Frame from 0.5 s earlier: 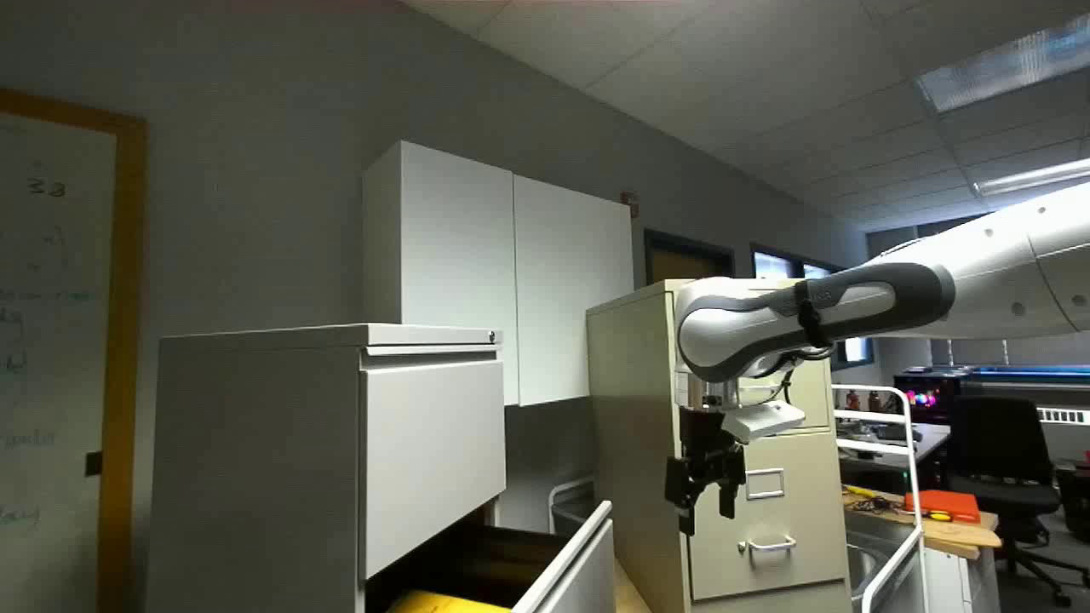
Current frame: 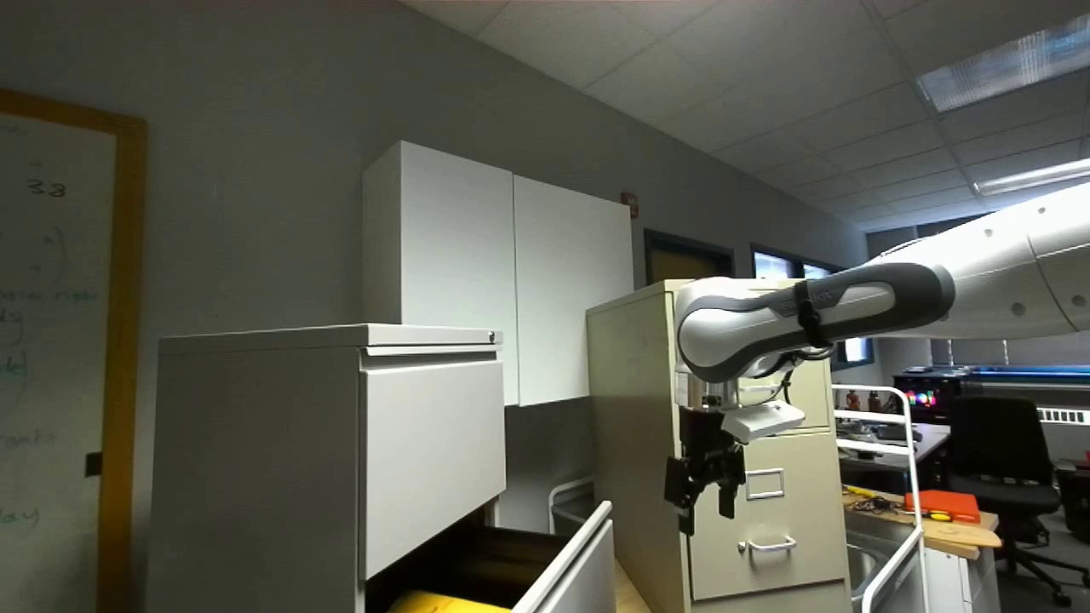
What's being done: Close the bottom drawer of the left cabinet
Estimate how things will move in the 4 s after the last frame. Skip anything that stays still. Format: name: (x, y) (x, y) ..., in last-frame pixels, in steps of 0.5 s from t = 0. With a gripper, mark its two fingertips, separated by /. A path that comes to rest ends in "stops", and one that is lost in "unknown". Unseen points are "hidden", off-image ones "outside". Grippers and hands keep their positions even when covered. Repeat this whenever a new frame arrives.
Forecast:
gray metal drawer: (521, 574) (521, 574) (521, 574) (520, 574) (517, 574) (508, 574) (494, 572) (480, 571) (463, 572)
gripper: (727, 516)/(690, 532) (717, 518)/(679, 534) (688, 544)/(662, 556) (652, 556)/(648, 558) (609, 563)/(608, 564) (588, 553)/(588, 553) (563, 533)/(562, 533) (536, 530)/(535, 530) (510, 527)/(510, 527)

